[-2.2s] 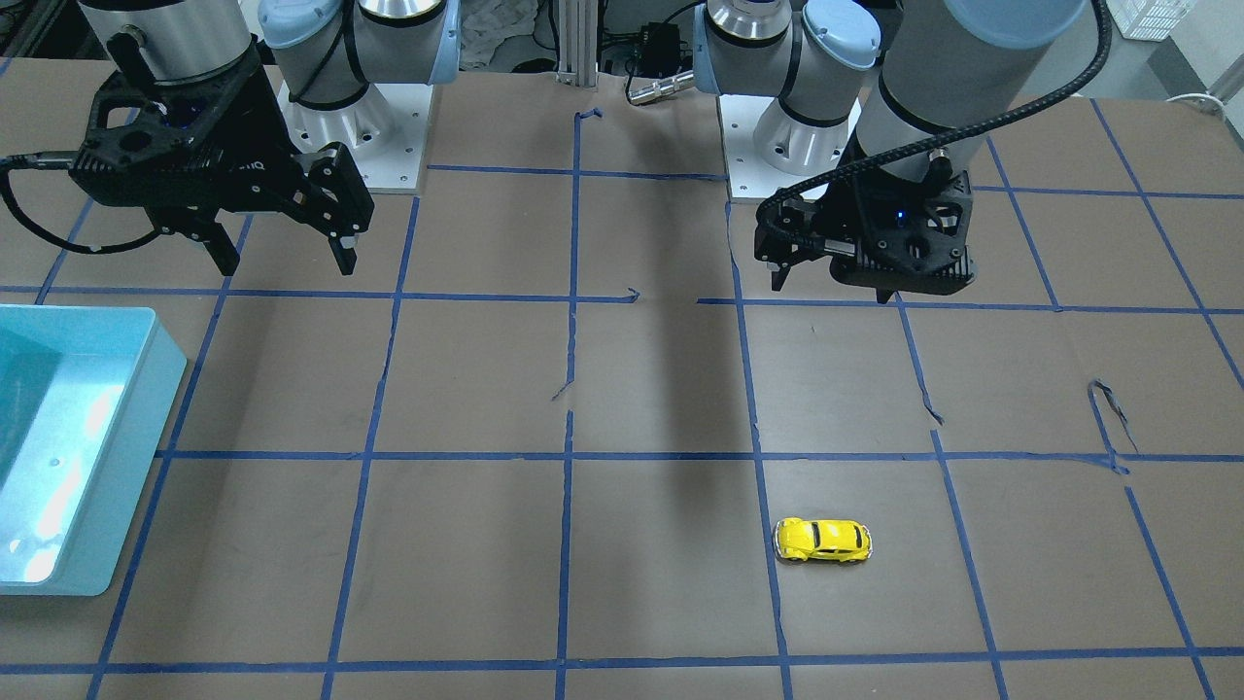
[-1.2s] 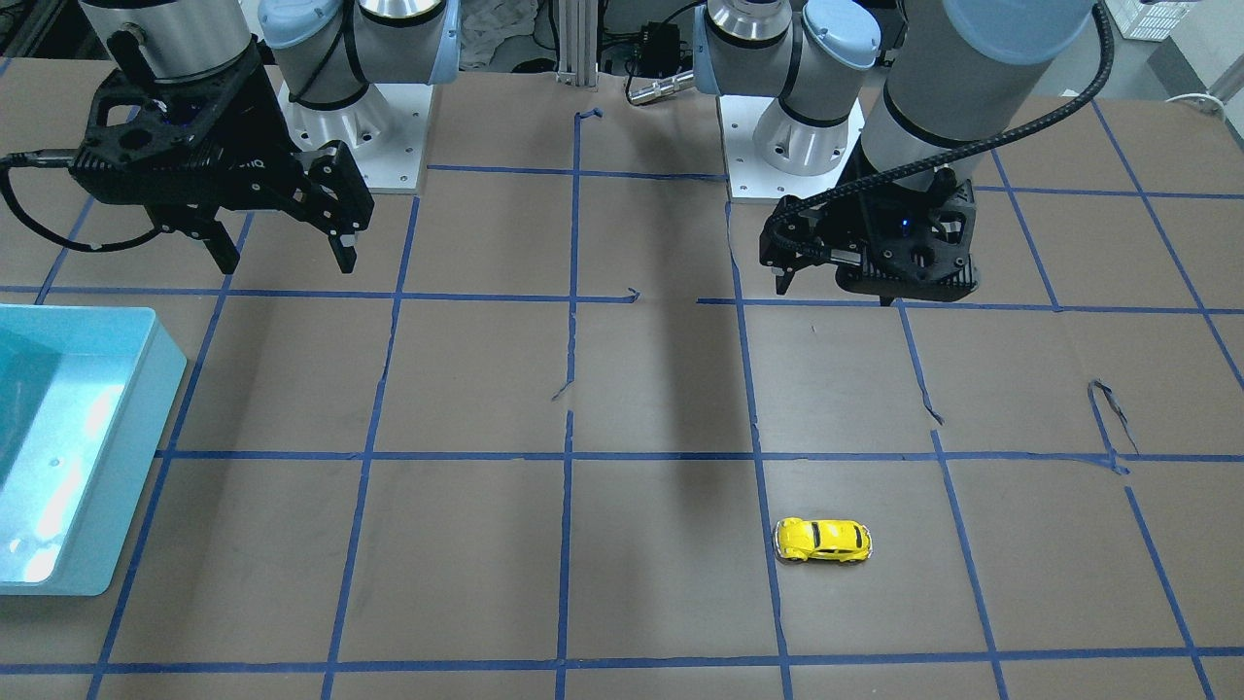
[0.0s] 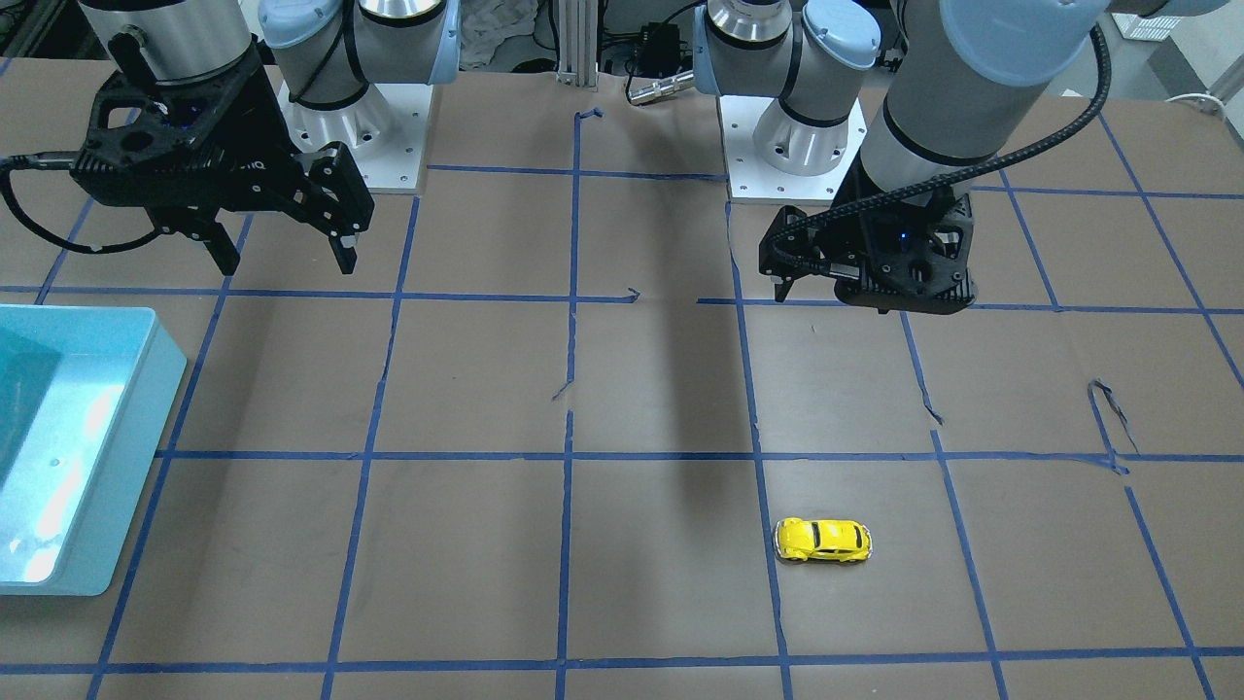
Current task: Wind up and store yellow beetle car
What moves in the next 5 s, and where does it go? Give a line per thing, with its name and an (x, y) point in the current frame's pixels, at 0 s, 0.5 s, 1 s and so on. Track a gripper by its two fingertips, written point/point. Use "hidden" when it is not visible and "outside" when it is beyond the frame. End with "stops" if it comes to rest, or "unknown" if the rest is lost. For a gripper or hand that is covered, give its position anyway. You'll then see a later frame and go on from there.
robot's left gripper: (876, 306)/(783, 296) (877, 311)/(784, 302) (877, 312)/(784, 303) (876, 314)/(783, 305) (883, 317)/(790, 312) (880, 322)/(792, 333) (863, 341)/(797, 384) (861, 417)/(820, 480) (857, 457)/(840, 530) (850, 479)/(839, 551) (840, 494)/(829, 564)

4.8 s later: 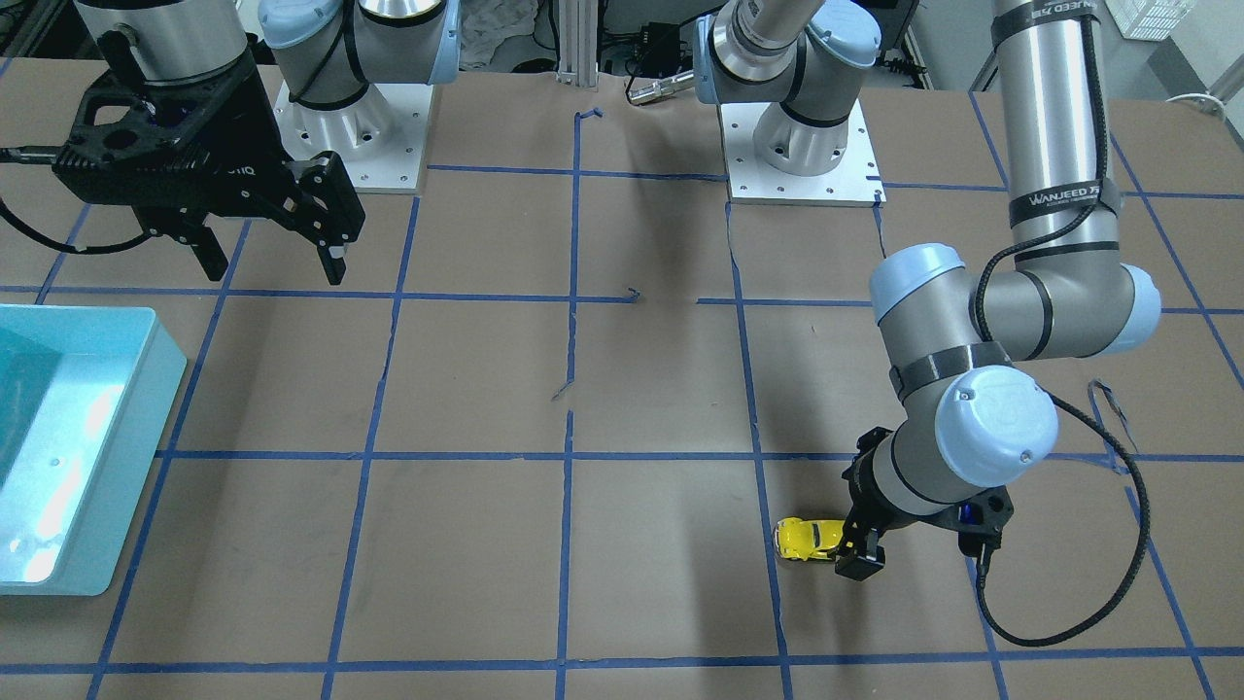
robot's left gripper: (843, 484)/(831, 555) (837, 502)/(827, 572) (837, 512)/(829, 568) (838, 530)/(834, 564) (839, 531)/(838, 566) (837, 528)/(840, 563) (833, 527)/(836, 563) (833, 526)/(835, 562) (831, 526)/(833, 561) (833, 526)/(836, 561) (843, 527)/(846, 562)

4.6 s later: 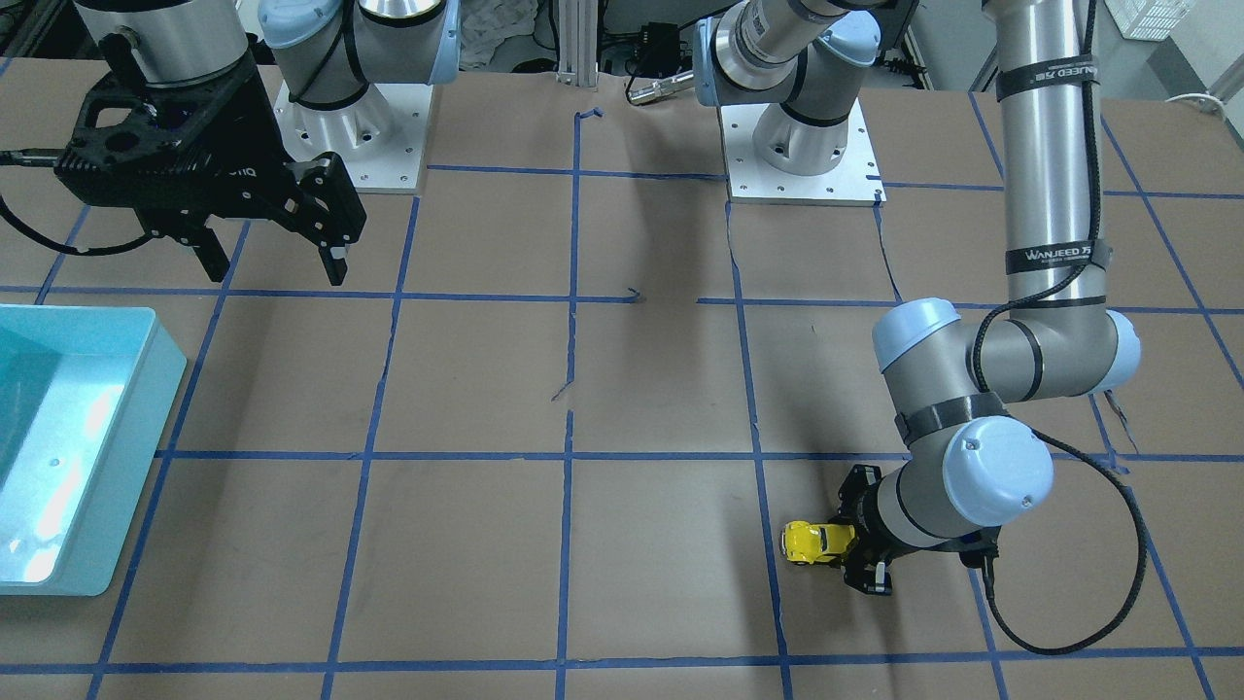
yellow beetle toy car: (828, 544) (839, 544) (850, 544) (860, 544) (870, 544) (879, 544) (892, 543) (851, 541) (788, 539) (646, 533) (485, 526)
robot's left gripper: (834, 526)/(836, 561) (847, 527)/(851, 562) (855, 527)/(858, 562) (864, 528)/(868, 563) (878, 527)/(882, 562) (883, 527)/(887, 562) (899, 526)/(904, 561) (902, 524)/(909, 567) (910, 496)/(920, 572) (944, 454)/(922, 522) (914, 391)/(841, 418)

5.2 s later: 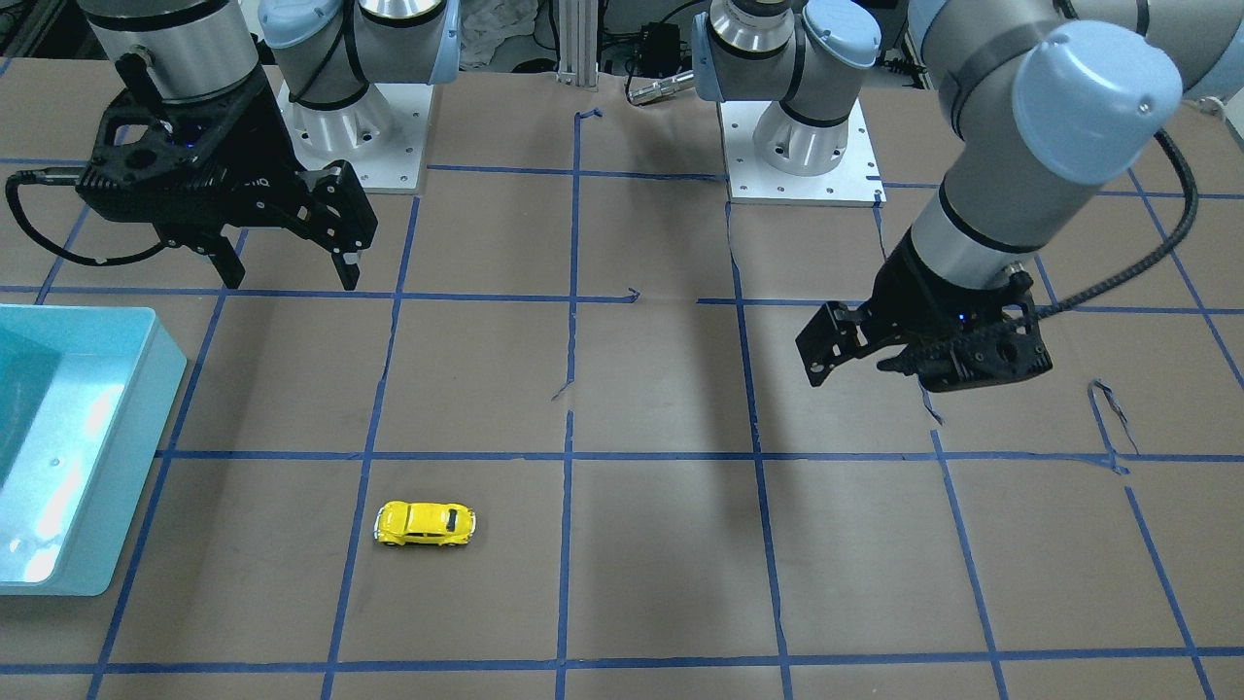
yellow beetle toy car: (424, 523) (410, 523) (398, 523) (398, 523) (398, 523) (398, 523) (395, 523) (383, 522) (319, 506) (159, 462) (91, 448)
robot's left gripper: (899, 366)/(816, 377) (882, 325)/(795, 324) (883, 285)/(794, 276) (907, 266)/(816, 261) (890, 270)/(802, 264) (886, 270)/(798, 265) (884, 268)/(797, 263) (881, 264)/(794, 258) (875, 258)/(788, 251) stops
robot's right gripper: (350, 284)/(245, 283) (365, 321)/(265, 323) (383, 390)/(294, 428) (393, 426)/(338, 494) (401, 477)/(378, 553) (418, 494)/(407, 567) (415, 482)/(409, 551) (413, 497)/(410, 534) (370, 492)/(364, 530) (196, 450)/(173, 490) (38, 417)/(5, 456)

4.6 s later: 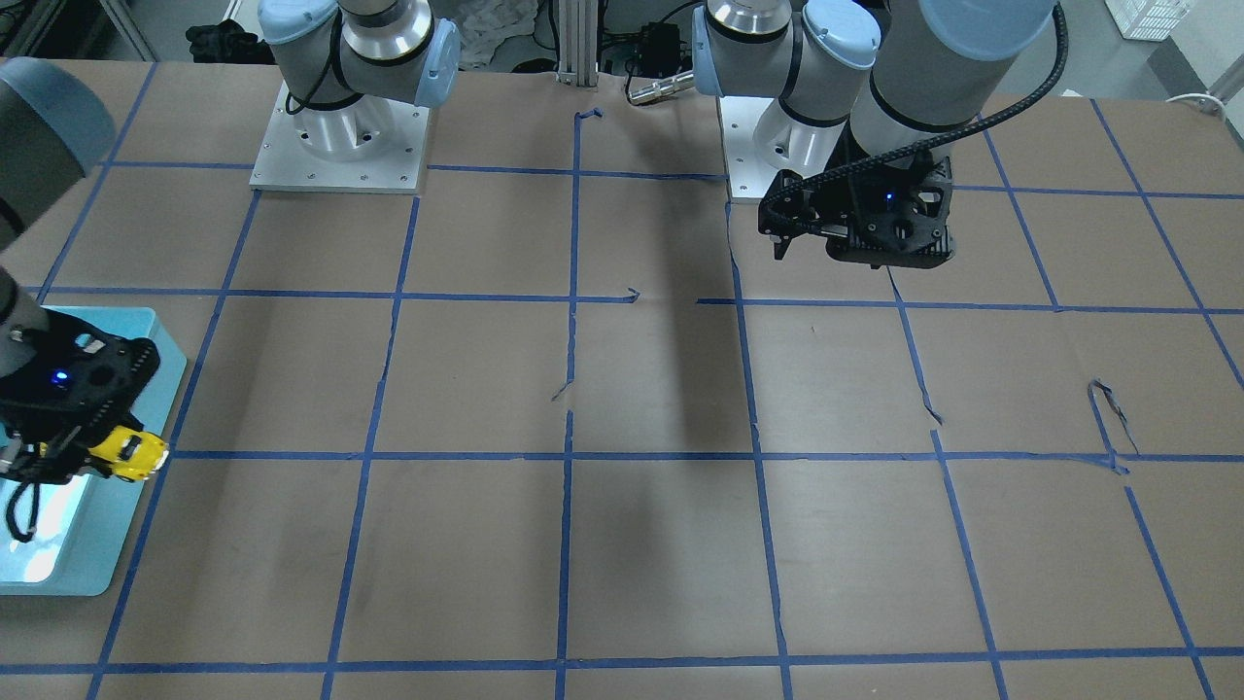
yellow beetle toy car: (113, 449) (82, 447) (51, 445) (20, 443) (32, 448) (45, 453) stops
robot's right gripper: (143, 435)/(116, 475) (17, 415)/outside outside (40, 433)/(25, 467) (57, 427)/(39, 470) (23, 401)/outside outside outside (191, 216)/(105, 288) (312, 248)/(210, 281) (312, 309)/(208, 308)

